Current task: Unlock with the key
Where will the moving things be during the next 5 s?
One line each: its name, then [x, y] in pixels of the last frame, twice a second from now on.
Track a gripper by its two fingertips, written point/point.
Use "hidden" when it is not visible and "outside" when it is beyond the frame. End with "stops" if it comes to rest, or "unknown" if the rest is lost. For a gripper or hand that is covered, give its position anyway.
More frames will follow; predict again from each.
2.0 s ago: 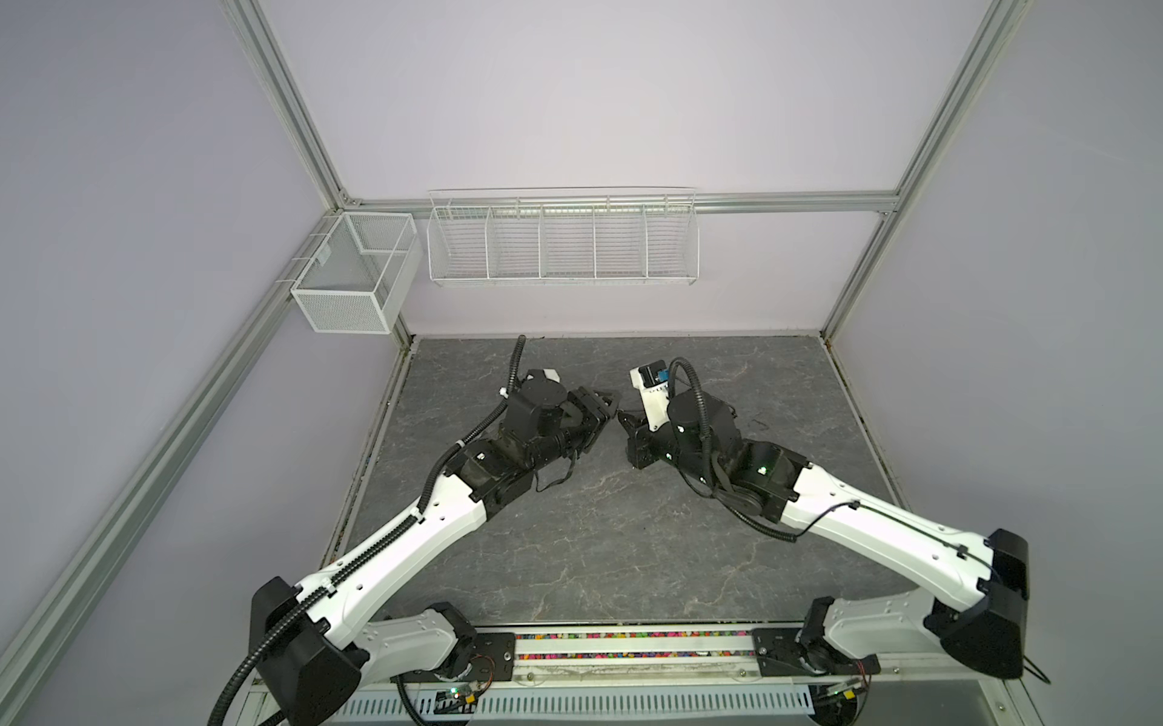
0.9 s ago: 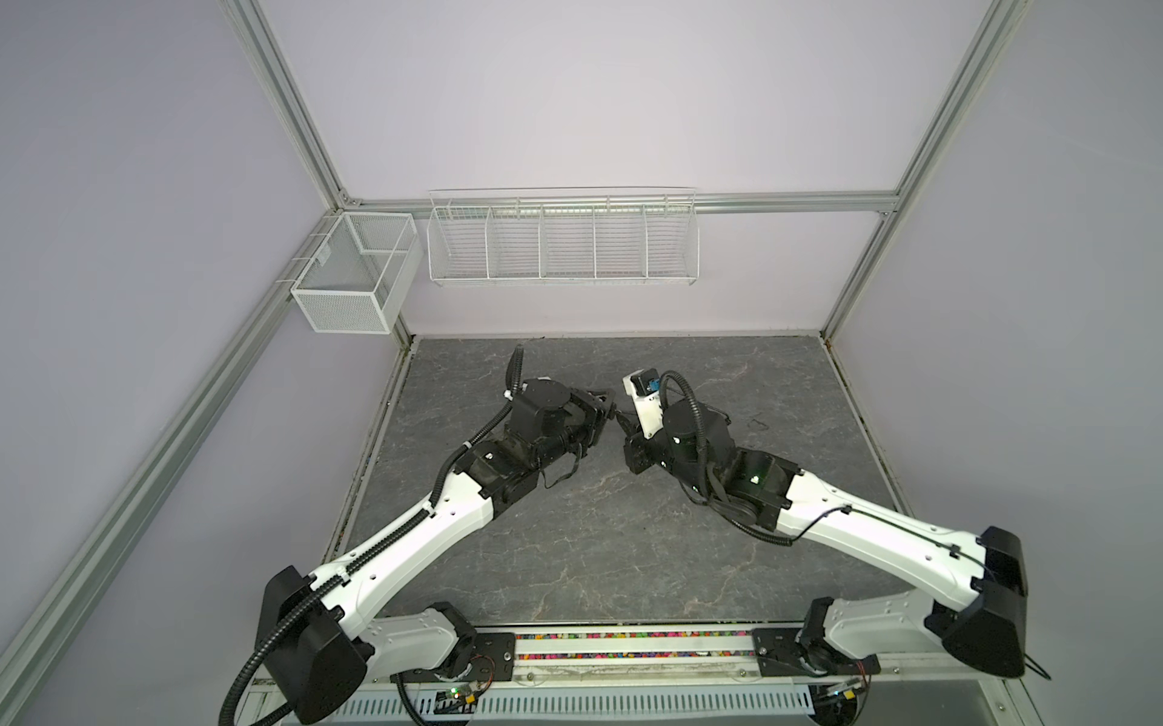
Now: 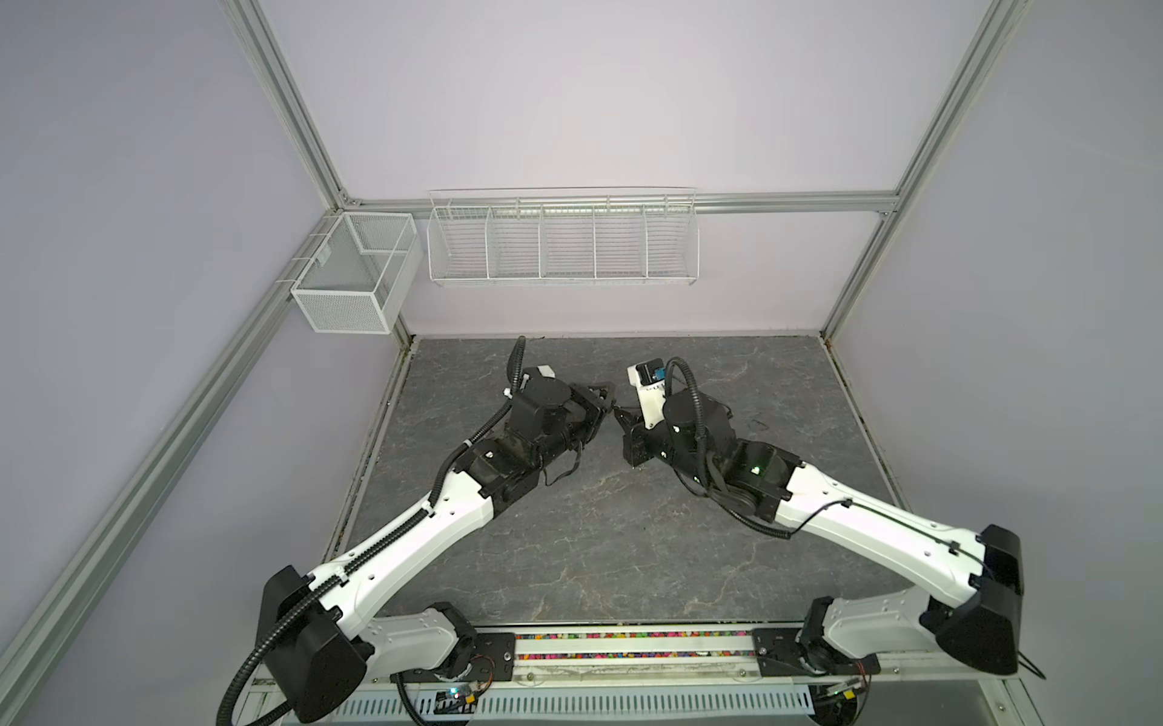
small black padlock: [605, 397] [613, 391] [616, 387] [603, 398] [618, 426] [636, 439] stops
robot's left gripper: [607, 401]/[613, 388] [615, 394]/[622, 382] [618, 388]/[624, 377] [599, 400]/[611, 394] [619, 423]/[633, 431] [630, 433]/[642, 444] stops
robot's right gripper: [615, 412]/[616, 411] [621, 407]/[622, 407] [622, 403]/[623, 403] [635, 419]/[658, 414] [644, 414]/[684, 398] [630, 425]/[675, 409] [629, 424]/[676, 406] [641, 426]/[686, 407] [649, 437]/[678, 418] [637, 439]/[645, 425] [633, 440]/[638, 427]

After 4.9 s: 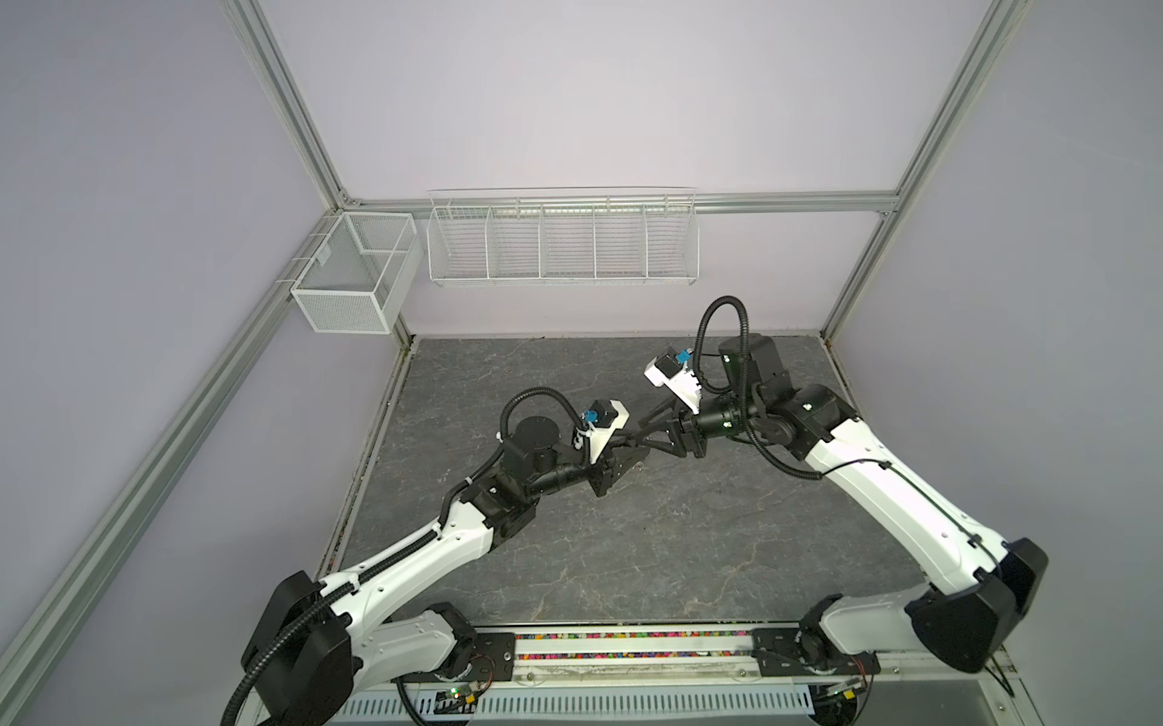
small black padlock: [640, 446] [638, 446] [638, 446] [638, 445] [638, 446] [638, 444] [638, 441] [635, 431] [633, 424] stops
robot's left gripper: [637, 436]/[647, 449] [639, 434]/[647, 448] [639, 434]/[647, 448] [639, 427]/[648, 441] [634, 430]/[647, 450] [631, 435]/[644, 454] [628, 424]/[646, 445] [629, 425]/[639, 434] stops
robot's right gripper: [635, 439]/[640, 426] [631, 441]/[633, 433] [633, 439]/[634, 435] [635, 431]/[635, 430] [635, 431]/[635, 430] [636, 430]/[637, 429] [634, 427]/[634, 426] [633, 416]/[634, 415] [633, 411]/[634, 410] [630, 409]/[637, 408] [653, 401]/[678, 402]

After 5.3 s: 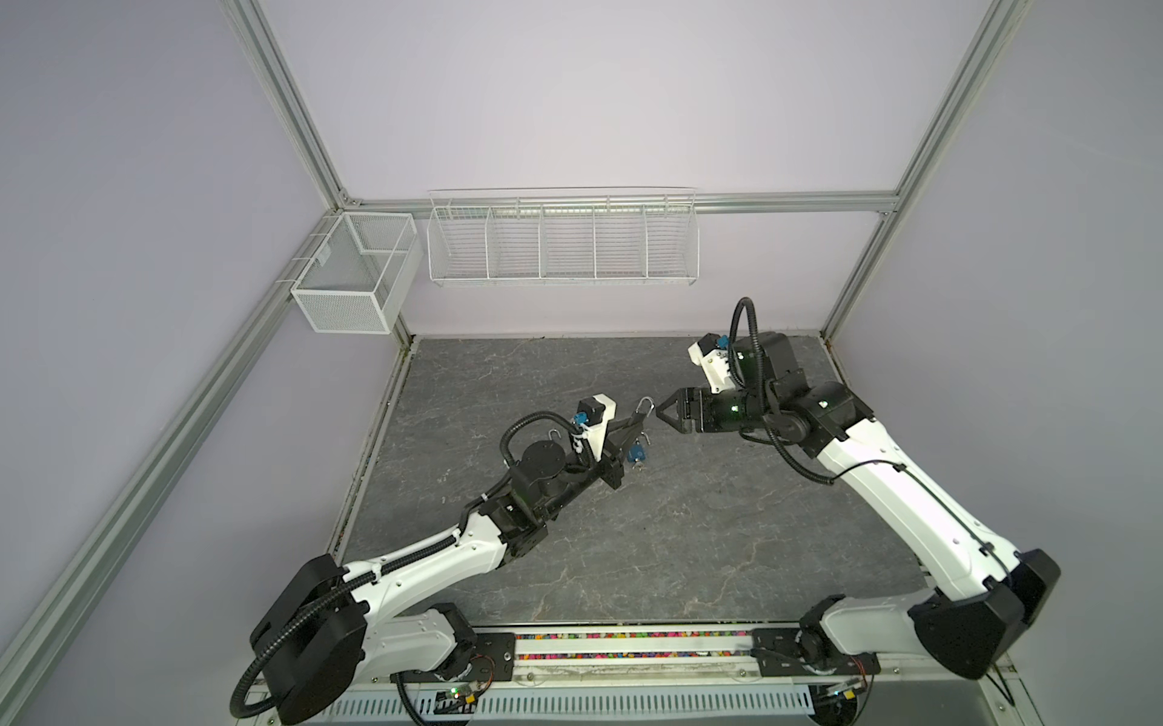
small black padlock: [640, 416] [643, 419] [644, 421] [637, 435] [624, 464] [613, 485] [611, 496] stops
robot's left gripper: [635, 422]/[639, 425] [641, 427]/[646, 431] [644, 430]/[648, 433] [642, 434]/[646, 437] [615, 479]/[619, 478] [612, 508]/[615, 506] [603, 511]/[618, 500] [503, 452]/[546, 429] [425, 456]/[471, 440] [433, 434]/[479, 424] unknown
robot's right gripper: [657, 412]/[685, 412] [650, 417]/[681, 415] [646, 415]/[679, 414] [653, 413]/[688, 412] [670, 440]/[709, 444] [678, 442]/[717, 447] [683, 445]/[723, 449] [777, 435]/[819, 450] [792, 438]/[831, 451] [758, 432]/[796, 434] unknown

